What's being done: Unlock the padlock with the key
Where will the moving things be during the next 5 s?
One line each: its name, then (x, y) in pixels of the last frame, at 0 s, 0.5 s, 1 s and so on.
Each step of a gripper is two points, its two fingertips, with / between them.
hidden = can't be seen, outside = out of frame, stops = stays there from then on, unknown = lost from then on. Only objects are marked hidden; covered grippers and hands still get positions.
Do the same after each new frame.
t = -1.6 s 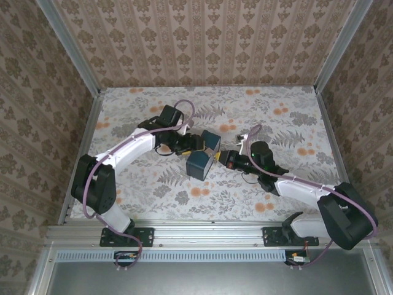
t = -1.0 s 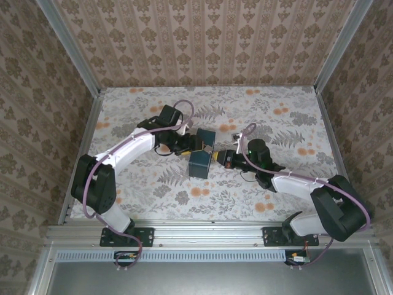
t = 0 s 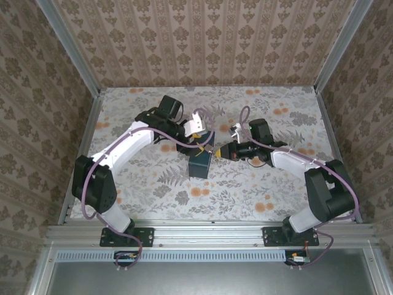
robot's left gripper: (201, 137)/(203, 150) (208, 138)/(206, 153) (211, 144)/(207, 159) (212, 144)/(208, 156) (211, 140)/(207, 154) (208, 141)/(205, 153) (209, 143)/(207, 151) stops

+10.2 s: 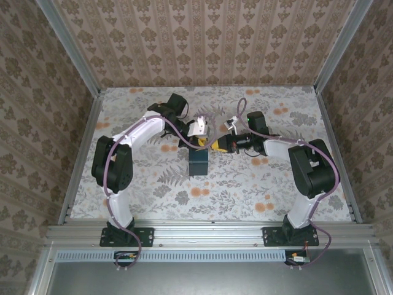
robot's left gripper: (206, 143)/(205, 148) (205, 148)/(203, 152) (205, 150)/(204, 155) (208, 149)/(205, 157) (208, 150)/(206, 155) stops

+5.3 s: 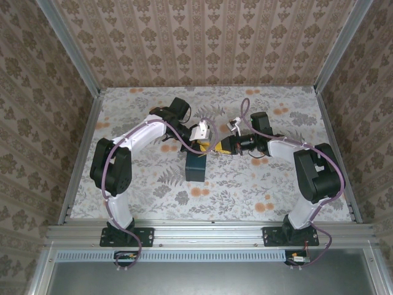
robot's right gripper: (215, 148)/(215, 149) (214, 149)/(214, 149) (214, 149)/(214, 149) (214, 149)/(214, 149) (213, 148)/(214, 149) (212, 149)/(212, 149) (211, 150)/(211, 150) (211, 149)/(211, 149) (210, 149)/(210, 149) stops

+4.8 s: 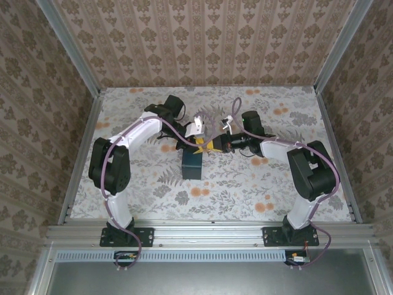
dark teal box: (193, 154) (193, 154) (193, 155) (192, 155) (192, 155) (195, 157) (193, 159) stops
small metal padlock: (203, 147) (203, 147) (204, 148) (205, 149) (206, 150) (207, 151) (206, 151) (209, 155) (209, 154) stops
small silver key: (208, 149) (208, 150) (209, 150) (211, 153) (212, 154) (213, 154) (213, 157) (214, 159) (213, 159) (211, 158) (209, 157)
robot's left gripper: (203, 146)/(203, 150) (203, 145)/(203, 150) (204, 145)/(203, 149) (203, 147)/(202, 151) (202, 147)/(200, 157) (204, 150)/(203, 155) (203, 149)/(202, 154) (206, 154)/(204, 158) stops
robot's right gripper: (207, 147)/(207, 147) (207, 148)/(207, 148) (207, 148)/(207, 148) (209, 151)/(209, 151) (213, 152)/(213, 152) (213, 152)/(213, 152) (213, 155)/(213, 155) (213, 157)/(214, 157) (213, 158)/(213, 158) (211, 156)/(211, 156) (210, 155)/(210, 155)

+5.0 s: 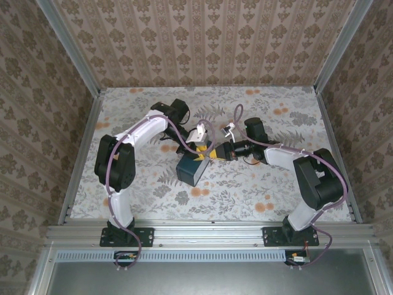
robot's right gripper: (210, 155)/(210, 155) (209, 154)/(209, 154) (207, 153)/(207, 153) (204, 153)/(205, 153) (200, 152)/(200, 152) (203, 150)/(204, 152) (209, 149)/(211, 151) (208, 152)/(208, 153) (205, 152)/(205, 152) (203, 151)/(204, 153) (216, 151)/(220, 151)

